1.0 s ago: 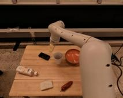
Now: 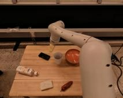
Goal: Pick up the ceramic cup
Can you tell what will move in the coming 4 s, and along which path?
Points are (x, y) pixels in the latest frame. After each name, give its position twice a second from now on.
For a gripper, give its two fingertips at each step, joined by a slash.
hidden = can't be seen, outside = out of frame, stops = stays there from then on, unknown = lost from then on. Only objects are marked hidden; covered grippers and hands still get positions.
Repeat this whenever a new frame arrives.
robot's right gripper: (56, 44)/(51, 53) (56, 44)/(51, 53) (56, 44)/(51, 53) (59, 43)/(53, 52) (63, 45)/(57, 54) (63, 48)/(57, 56) (63, 50)/(57, 58) (62, 54)/(58, 58) (59, 56)/(58, 56)

